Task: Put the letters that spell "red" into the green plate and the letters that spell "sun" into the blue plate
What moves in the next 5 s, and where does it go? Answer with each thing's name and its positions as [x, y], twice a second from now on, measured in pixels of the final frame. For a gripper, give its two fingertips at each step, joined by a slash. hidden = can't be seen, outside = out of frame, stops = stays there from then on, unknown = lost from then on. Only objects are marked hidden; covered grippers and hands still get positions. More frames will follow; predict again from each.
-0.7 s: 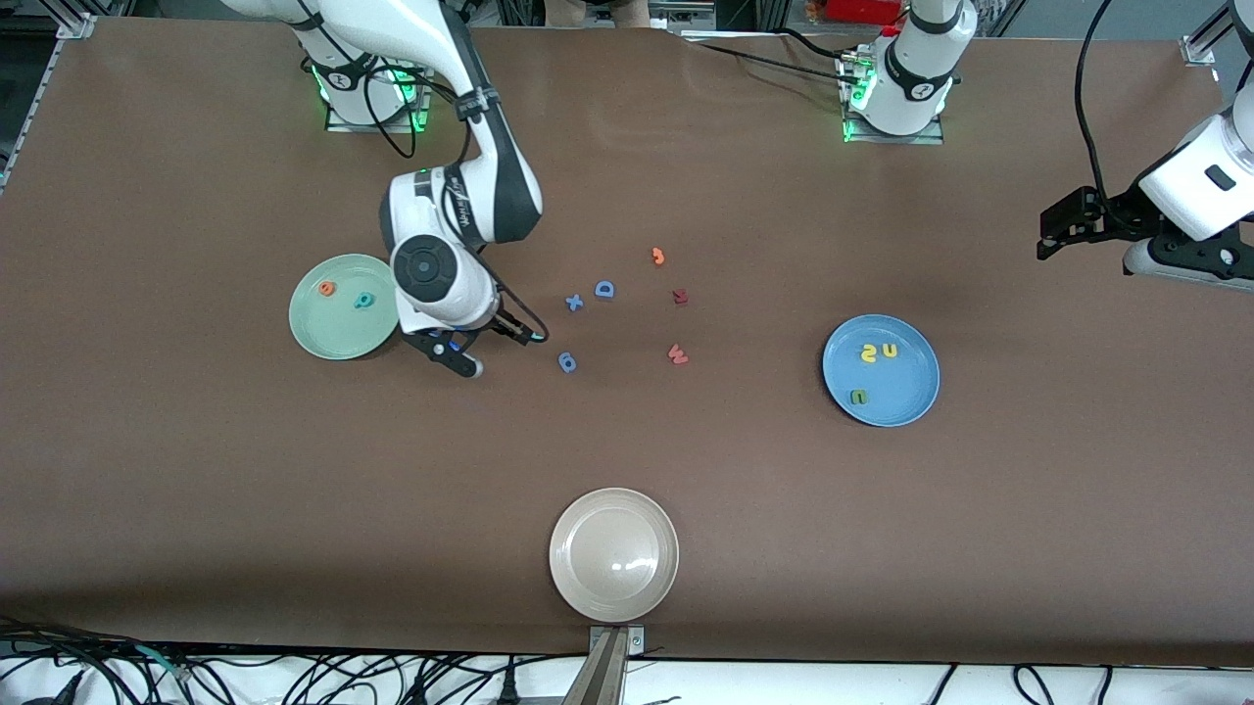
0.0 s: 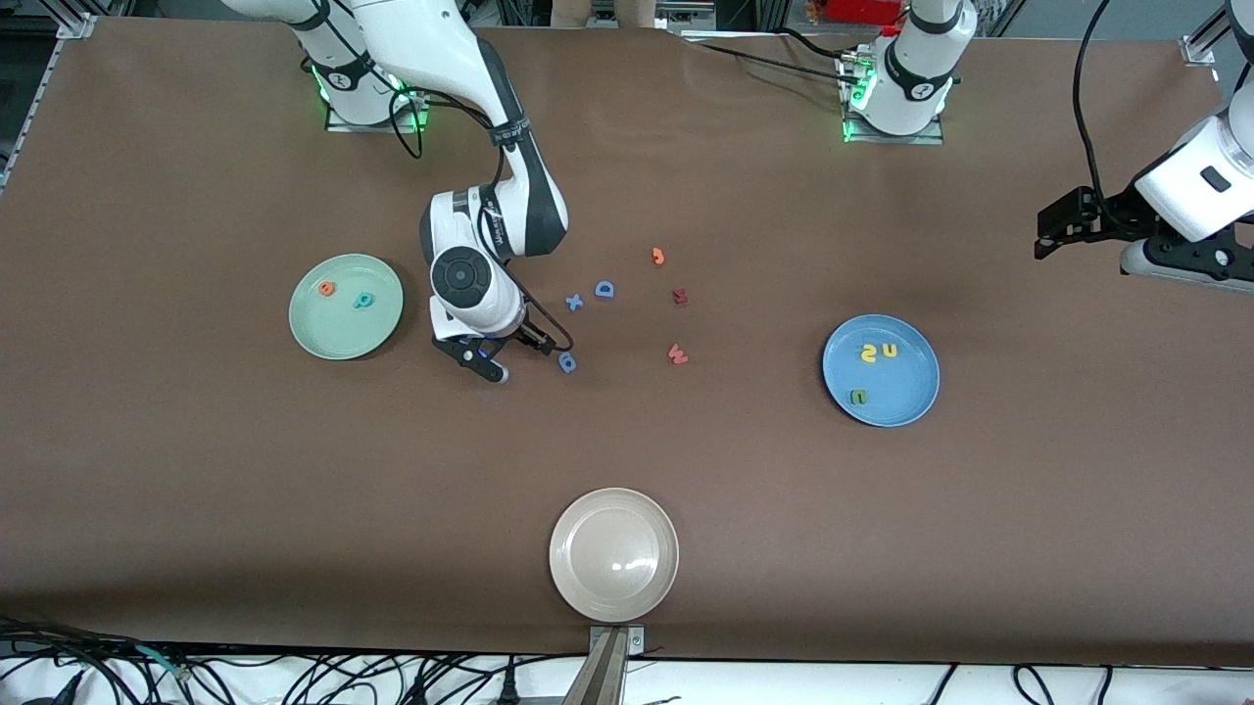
robot's left gripper: [1038, 251]/[1117, 266] [1041, 251]/[1121, 266] [1070, 252]/[1152, 265] [1082, 246]/[1168, 258] stops
robot's right gripper: [499, 318]/[539, 344] [498, 323]/[539, 348] [499, 328]/[538, 353] [507, 329]/[546, 354] [519, 333]/[544, 350] [530, 341]/[535, 343] [508, 332]/[512, 335] [427, 313]/[432, 316] [339, 305]/[344, 307] [318, 308]/[323, 310] [323, 308]/[328, 310]

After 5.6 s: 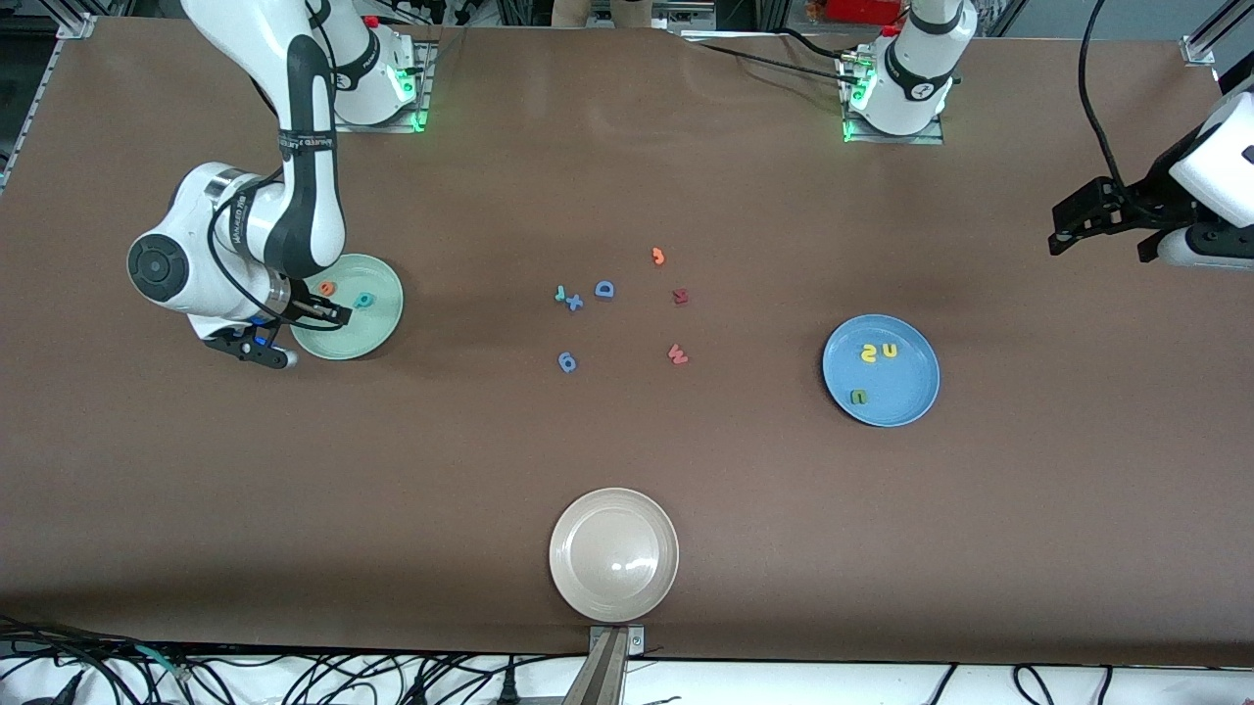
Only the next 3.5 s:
blue letter x: [574, 302] [574, 302] [574, 302] [574, 302] [574, 302] [580, 306] [589, 312] [598, 317]
robot's left gripper: [1053, 247]/[1135, 253] [998, 245]/[1081, 250] [977, 250]/[1059, 255] [968, 260]/[1050, 266] [972, 265]/[1053, 270] stops
robot's right gripper: [312, 303]/[345, 314] [328, 299]/[376, 313] [409, 288]/[453, 308] [473, 279]/[514, 303] [509, 277]/[547, 303] [527, 275]/[564, 300] [449, 286]/[490, 312] [310, 292]/[361, 314]

